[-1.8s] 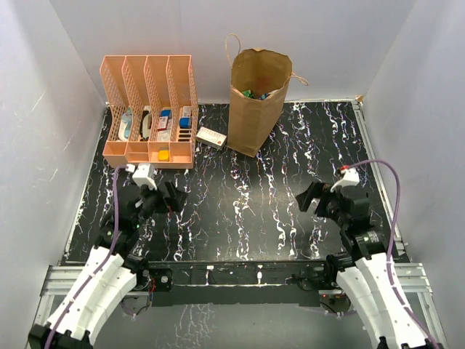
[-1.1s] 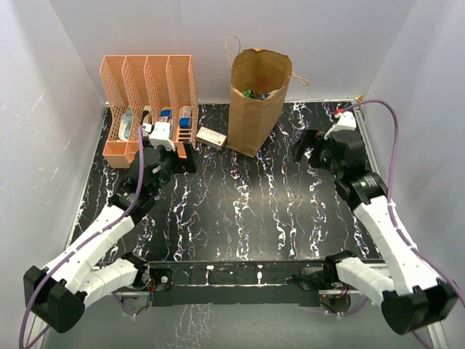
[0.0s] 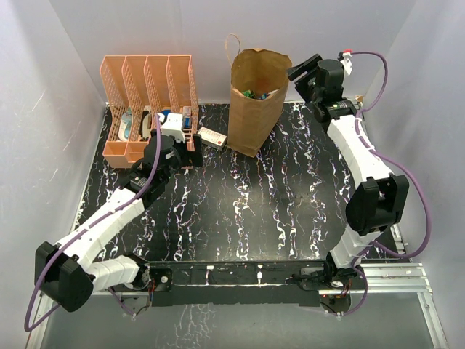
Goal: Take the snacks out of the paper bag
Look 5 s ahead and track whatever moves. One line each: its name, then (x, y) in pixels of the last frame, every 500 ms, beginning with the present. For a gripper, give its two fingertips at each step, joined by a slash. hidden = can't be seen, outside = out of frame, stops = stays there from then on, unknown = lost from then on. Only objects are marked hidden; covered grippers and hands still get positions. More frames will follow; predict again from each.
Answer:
brown paper bag: (258, 100) (258, 100) (259, 100) (281, 116) (298, 142) (309, 158) (309, 158) (309, 159) (310, 161) (313, 167) (316, 171)
blue Burts crisp packet: (264, 97) (264, 97) (267, 97) hidden hidden (327, 168) (327, 168) (327, 170) (329, 172) (332, 176) (334, 177)
small red snack packet: hidden hidden hidden (291, 116) (308, 143) (318, 160) (318, 161) (318, 161) (319, 163) (322, 167) (325, 170)
robot's left gripper: (173, 144)/(202, 147) (174, 144)/(203, 148) (175, 144)/(203, 148) (185, 137)/(213, 139) (235, 113)/(255, 111) (284, 110)/(297, 102) (306, 102)/(312, 98) (310, 103)/(314, 101) (323, 112)/(325, 112) (322, 116)/(328, 120) (324, 116)/(330, 120)
robot's right gripper: (289, 71)/(298, 84) (292, 67)/(296, 75) (299, 78)/(300, 79) (305, 101)/(307, 101) (327, 137)/(329, 138) (333, 150)/(334, 151) (333, 153)/(335, 154) (334, 155)/(336, 155) (340, 160)/(342, 160) (351, 161)/(353, 162) (352, 161)/(354, 162)

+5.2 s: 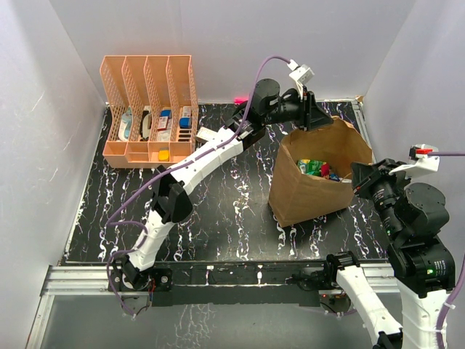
brown paper bag: (316, 171) (316, 171) (268, 156) (229, 162) (232, 174) (232, 174) (233, 174) (234, 174) (230, 174) (197, 177) (169, 187)
blue Burts crisp packet: (334, 177) (334, 177) (289, 161) (236, 158) (244, 168) (244, 168) (244, 168) (244, 168) (241, 170) (213, 177) (172, 175)
small red snack packet: (325, 170) (324, 170) (271, 157) (219, 162) (226, 172) (226, 172) (225, 172) (226, 172) (223, 171) (194, 170) (155, 172)
robot's left gripper: (328, 117)/(332, 120) (325, 113)/(326, 114) (246, 93)/(248, 93) (205, 105)/(207, 105) (196, 122)/(209, 119) (174, 137)/(200, 133) (209, 138)/(224, 135) (217, 137)/(224, 136) (213, 124)/(215, 124) (171, 118)/(173, 117) (152, 128)/(155, 128)
robot's right gripper: (352, 161)/(354, 162) (349, 161)/(350, 161) (311, 148)/(312, 148) (280, 143)/(281, 143) (283, 147)/(284, 147) (284, 146)/(284, 146) (284, 146)/(285, 146) (285, 146)/(286, 146) (286, 147)/(287, 147) (238, 162)/(239, 161) (211, 171)/(212, 170)

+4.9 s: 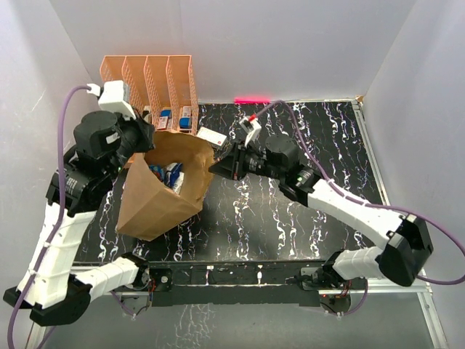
brown paper bag: (166, 185) (183, 197) (182, 211) (182, 211) (178, 217) (179, 215) (182, 212) stops
blue Burts crisp packet: (172, 175) hidden (197, 196) hidden (195, 209) (195, 209) hidden hidden hidden (203, 198) (208, 199)
robot's left gripper: (150, 126)/(153, 126) (197, 152)/(199, 153) (197, 173)/(198, 175) (198, 182)/(199, 183) (188, 186)/(190, 187) (194, 180)/(195, 181) (200, 175)/(201, 176) (197, 178)/(198, 179) (193, 181)/(194, 182) (181, 181)/(183, 182) (178, 179)/(180, 180)
robot's right gripper: (209, 169)/(210, 168) (251, 199)/(262, 197) (201, 216)/(215, 207) (199, 222)/(211, 214) (185, 237)/(199, 225) (201, 215)/(216, 213) (200, 205)/(215, 206) (189, 206)/(204, 210) (188, 202)/(192, 203) (196, 198)/(198, 199) (209, 200)/(210, 200)

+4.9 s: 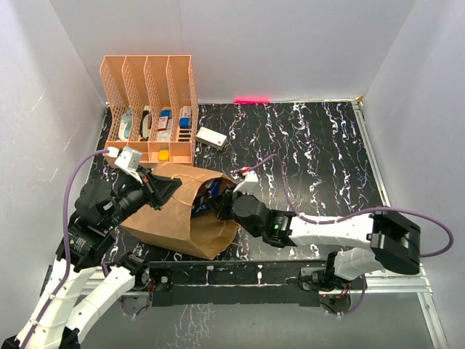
blue Burts crisp packet: (205, 198) (224, 204) (270, 176) (308, 160) (306, 147) (294, 138) stops
small red snack packet: hidden (195, 202) (195, 202) (195, 202) (196, 203) hidden (195, 204) (193, 200) (190, 199) (187, 202) (186, 203)
robot's left gripper: (179, 179)/(181, 180) (176, 178)/(178, 179) (176, 178)/(178, 178) (177, 178)/(179, 179) (177, 179)/(178, 180) (188, 187)/(189, 188) (182, 193)/(184, 194) (163, 191)/(165, 192) (153, 186)/(155, 186) stops
robot's right gripper: (208, 200)/(209, 200) (228, 203)/(229, 202) (271, 173)/(272, 173) (302, 150)/(304, 150) (302, 148)/(303, 148) (271, 122)/(286, 125) (245, 173)/(263, 170) (233, 206)/(249, 198) (209, 230)/(218, 215) (190, 232)/(197, 215) (180, 223)/(190, 208)

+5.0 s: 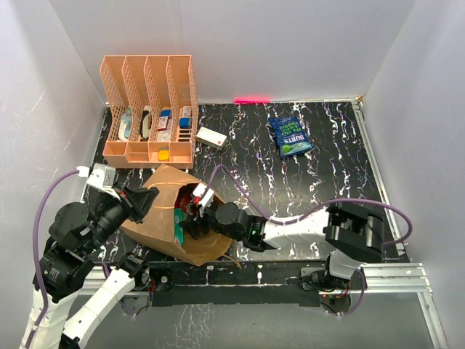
brown paper bag: (179, 214) (177, 214) (176, 211) (176, 210) (177, 211) (174, 210) (171, 209) (170, 212) stops
small red snack packet: (186, 204) hidden hidden (186, 209) (187, 210) hidden hidden (179, 210) (178, 209) hidden hidden
robot's left gripper: (155, 188)/(157, 188) (165, 187)/(167, 188) (165, 188)/(167, 188) (156, 188)/(158, 188) (161, 188)/(163, 188) (171, 189)/(173, 190) (159, 193)/(161, 193) (155, 193)/(157, 194) (152, 193)/(154, 193) stops
robot's right gripper: (180, 222)/(190, 208) (170, 218)/(184, 210) (175, 211)/(176, 210) (195, 204)/(196, 203) (179, 230)/(189, 221) (157, 222)/(170, 213) (173, 210)/(175, 210) (189, 215)/(190, 214) (177, 233)/(185, 212) (174, 223)/(176, 200) (173, 214)/(177, 193)

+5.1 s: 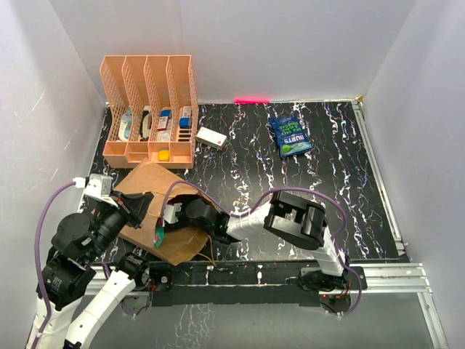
small red snack packet: hidden hidden hidden hidden hidden (204, 201) (261, 175) (273, 149) (262, 141) (263, 145) (263, 145)
robot's right gripper: (174, 209)/(178, 193) (179, 204)/(180, 199) (176, 213)/(183, 196) (170, 200)/(175, 189) (175, 205)/(176, 203) (208, 214)/(210, 211) (265, 177)/(267, 176) (273, 146)/(275, 147) (267, 138)/(268, 140) (273, 155)/(286, 163) (229, 200)/(241, 194)

